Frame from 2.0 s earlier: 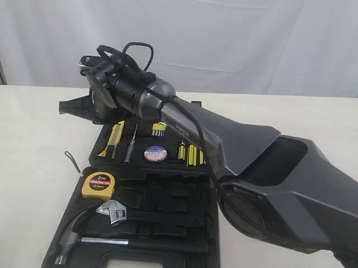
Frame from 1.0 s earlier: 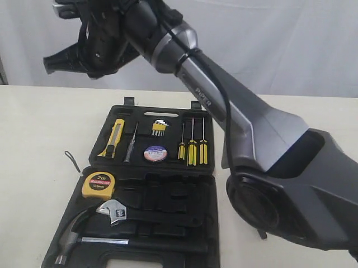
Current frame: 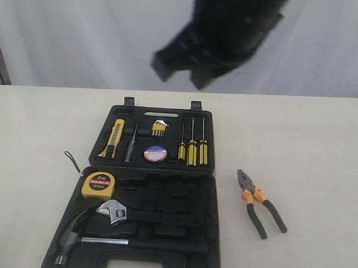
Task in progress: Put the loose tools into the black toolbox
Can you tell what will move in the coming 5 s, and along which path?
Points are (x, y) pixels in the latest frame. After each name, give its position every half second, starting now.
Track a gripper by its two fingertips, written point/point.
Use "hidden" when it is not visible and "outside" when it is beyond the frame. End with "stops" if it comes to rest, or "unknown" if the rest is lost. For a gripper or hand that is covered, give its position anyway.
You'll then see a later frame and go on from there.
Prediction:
orange and black pliers: (259, 203) (259, 203) (259, 203) (259, 203) (259, 203) (259, 203) (259, 203) (259, 203) (259, 203) (260, 200) (265, 183)
robot's right gripper: (191, 78)/(191, 77) (332, 189)/(332, 189) (282, 157)/(282, 157) (256, 166)/(256, 166) (260, 165)/(260, 165) (248, 168)/(248, 168) (256, 167)/(256, 167) (239, 174)/(260, 167) (236, 177)/(257, 170) (237, 185)/(255, 179) (246, 179)/(254, 170)

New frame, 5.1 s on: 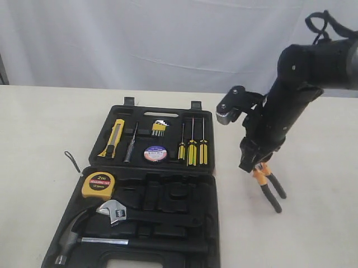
orange and black pliers: (266, 180) (211, 183) (181, 188) (172, 190) (167, 190) (163, 192) stops
robot's right gripper: (244, 166)/(251, 155) (174, 166)/(174, 149) (149, 188)/(149, 170) (144, 195)/(145, 178) (140, 202)/(144, 166) (139, 196)/(143, 167) (156, 171)/(156, 171) (156, 191)/(156, 191) (162, 156)/(162, 156) (177, 97)/(177, 97) (132, 120)/(132, 120)

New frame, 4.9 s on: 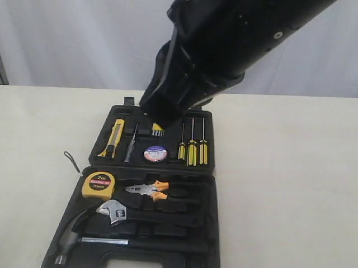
orange and black pliers: (162, 192) hidden (162, 192) (162, 192) (162, 192) (162, 192) (162, 192) (164, 190) (170, 199) hidden hidden
black toolbox: (142, 193) (142, 193) (142, 193) (142, 193) (142, 193) (142, 193) (142, 193) (144, 192) (150, 197) (146, 205) (130, 204)
robot's right gripper: (150, 105)/(150, 105) (95, 171)/(96, 170) (152, 170)/(152, 170) outside outside/(119, 256) outside/(124, 261) outside/(132, 250) outside/(137, 252) outside/(135, 254) (136, 230)/(136, 217) (134, 140)/(135, 130)

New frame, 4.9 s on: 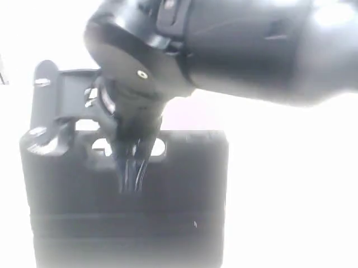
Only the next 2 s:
black toolbox: (126, 202) (142, 211) stops
robot's right gripper: (129, 143)/(129, 133) (155, 154)/(159, 137) (160, 138)/(167, 113) (166, 129)/(171, 114) (105, 240)/(105, 240)

